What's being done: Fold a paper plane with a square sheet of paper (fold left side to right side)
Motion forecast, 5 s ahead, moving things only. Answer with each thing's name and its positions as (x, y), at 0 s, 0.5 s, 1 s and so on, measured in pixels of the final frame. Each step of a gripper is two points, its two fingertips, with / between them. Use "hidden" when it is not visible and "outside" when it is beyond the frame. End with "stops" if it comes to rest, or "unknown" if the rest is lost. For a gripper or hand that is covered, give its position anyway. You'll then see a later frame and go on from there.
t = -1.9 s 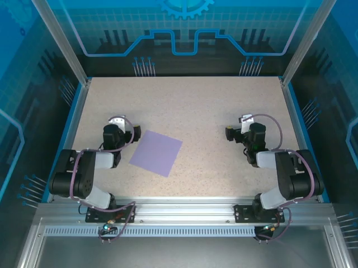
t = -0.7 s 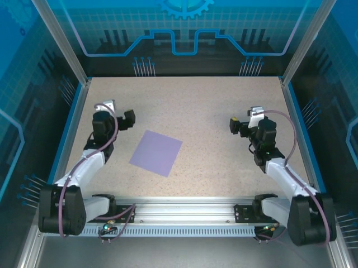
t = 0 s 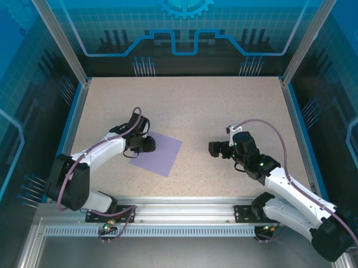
purple square paper sheet: (157, 152) (157, 152) (161, 152) (175, 142) (179, 141) stops
robot's left gripper: (147, 148)/(152, 147) (160, 154)/(160, 154) (168, 154)/(168, 154) (181, 146)/(181, 146) (184, 143)/(186, 142) (165, 134)/(176, 132) (162, 142)/(172, 139) (161, 147)/(171, 144) stops
robot's right gripper: (212, 143)/(231, 141) (214, 145)/(234, 143) (215, 145)/(235, 144) (216, 147)/(235, 145) (216, 149)/(236, 148) (206, 138)/(226, 137) (193, 133)/(211, 132) (189, 133)/(207, 132) (185, 136)/(203, 135) (184, 140)/(197, 138) (185, 139)/(191, 138)

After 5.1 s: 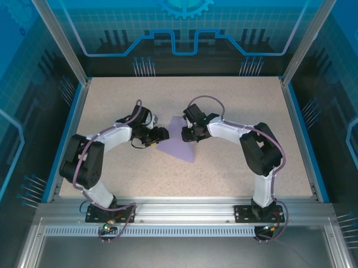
purple square paper sheet: (180, 140) (183, 132) (185, 128) (186, 125) (186, 125) (190, 130) (187, 140) (184, 150) (184, 153) stops
robot's left gripper: (158, 142)/(168, 138) (151, 132)/(161, 128) (153, 117)/(161, 120) (163, 113)/(167, 120) (167, 119)/(167, 119) (170, 130)/(170, 130) (168, 147)/(168, 147) (167, 146)/(167, 146) (167, 147)/(170, 145) (174, 148)/(180, 145) (180, 144)/(181, 144)
robot's right gripper: (185, 138)/(190, 137) (185, 135)/(188, 134) (193, 127)/(195, 125) (193, 129)/(194, 127) (196, 126)/(199, 122) (206, 135)/(221, 130) (208, 147)/(217, 147) (201, 152)/(203, 152) (197, 154)/(199, 154) stops

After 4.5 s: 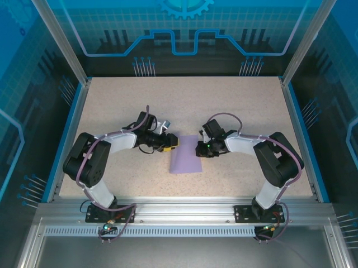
robot's left gripper: (174, 148)/(179, 145) (180, 144)/(181, 143) (181, 144)/(181, 144) (181, 145)/(182, 145) (179, 146)/(182, 144) (172, 146)/(180, 143) (177, 154)/(186, 153) stops
robot's right gripper: (197, 154)/(199, 154) (197, 154)/(198, 154) (190, 142)/(195, 143) (184, 148)/(189, 150) (186, 148)/(186, 149) (194, 150)/(194, 150) (198, 152)/(199, 152) (198, 149)/(203, 149) (212, 146)/(222, 148) (215, 146)/(227, 149) (215, 146)/(227, 149)

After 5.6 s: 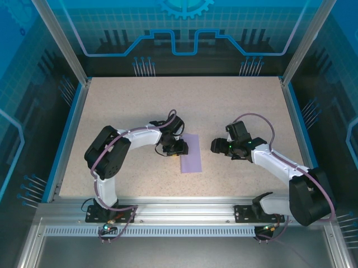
robot's left gripper: (178, 155)/(185, 154) (178, 155)/(186, 154) (178, 155)/(186, 155) (178, 155)/(186, 155) (178, 155)/(186, 155) (178, 155)/(186, 154) (181, 146)/(189, 146) (189, 153)/(192, 153) (183, 157)/(186, 157) (176, 156)/(177, 156) (185, 153)/(187, 152)
robot's right gripper: (214, 147)/(227, 150) (213, 147)/(226, 150) (212, 147)/(224, 150) (205, 151)/(209, 152) (196, 154)/(197, 154) (197, 156)/(198, 157) stops

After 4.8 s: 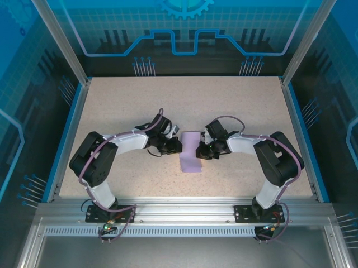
robot's left gripper: (180, 152)/(182, 152) (185, 156)/(187, 156) (185, 157)/(187, 156) (185, 157)/(187, 156) (186, 157)/(187, 157) (183, 165)/(185, 165) (182, 173)/(184, 173) (179, 176)/(181, 176) (184, 159)/(186, 159) stops
robot's right gripper: (197, 157)/(198, 157) (197, 157)/(198, 157) (197, 154)/(198, 154) (189, 142)/(190, 143) (190, 144)/(190, 145) (190, 145)/(191, 145) (190, 146)/(191, 146) (190, 146)/(191, 146) (190, 146)/(191, 146) (190, 146)/(191, 146) (194, 135)/(199, 136)

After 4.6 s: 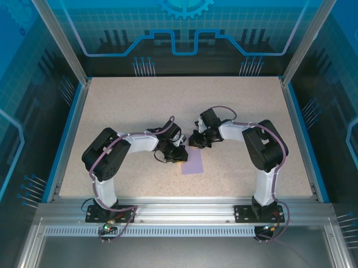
robot's left gripper: (185, 162)/(187, 162) (185, 162)/(187, 162) (185, 162)/(186, 162) (185, 162)/(187, 161) (189, 156)/(190, 156) (186, 154)/(187, 154) (186, 153)/(186, 153) (183, 148)/(183, 147) (180, 135)/(180, 135) (180, 137)/(180, 136) (189, 145)/(189, 145)
robot's right gripper: (190, 145)/(191, 146) (197, 136)/(200, 136) (196, 163)/(197, 163) (197, 166)/(198, 166) stops

